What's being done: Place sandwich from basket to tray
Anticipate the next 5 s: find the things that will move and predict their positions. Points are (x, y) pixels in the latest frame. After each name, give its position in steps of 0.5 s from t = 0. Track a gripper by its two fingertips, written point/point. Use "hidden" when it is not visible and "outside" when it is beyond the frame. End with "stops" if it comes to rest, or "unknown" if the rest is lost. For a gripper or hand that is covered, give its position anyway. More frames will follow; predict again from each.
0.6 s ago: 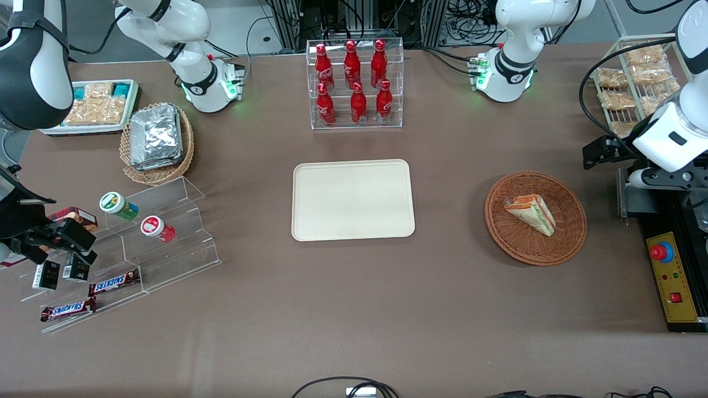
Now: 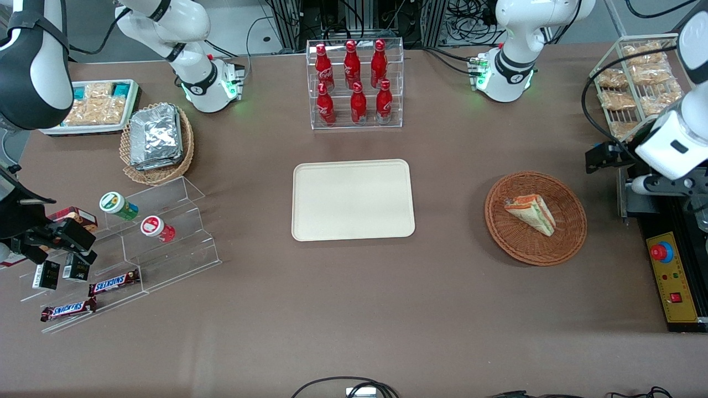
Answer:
triangular sandwich: (531, 213) (531, 213) (531, 213) (531, 213) (531, 213) (534, 212) (541, 207) (507, 213) (455, 210) (411, 203) (390, 200)
gripper: (590, 170)/(636, 171) (566, 201)/(603, 191) (543, 210)/(570, 193) (531, 217)/(553, 198) (524, 217)/(543, 198) (528, 213)/(536, 205) (540, 204)/(545, 200) (503, 204)/(510, 201) (448, 193)/(456, 192) (405, 186)/(412, 186) (384, 185)/(390, 185)

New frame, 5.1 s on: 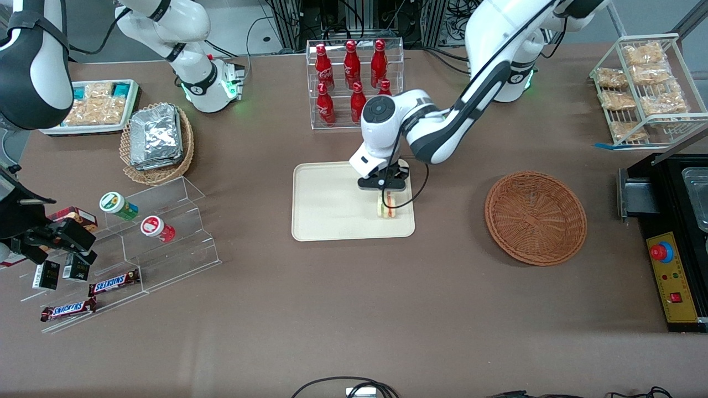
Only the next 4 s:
gripper: (383, 186)/(389, 186) (382, 187)/(388, 187) (372, 190)/(397, 190) (379, 214)/(411, 207) (423, 228)/(456, 214) (466, 227)/(501, 213) (543, 196)/(585, 189) (584, 162)/(631, 163) (588, 154)/(636, 159)

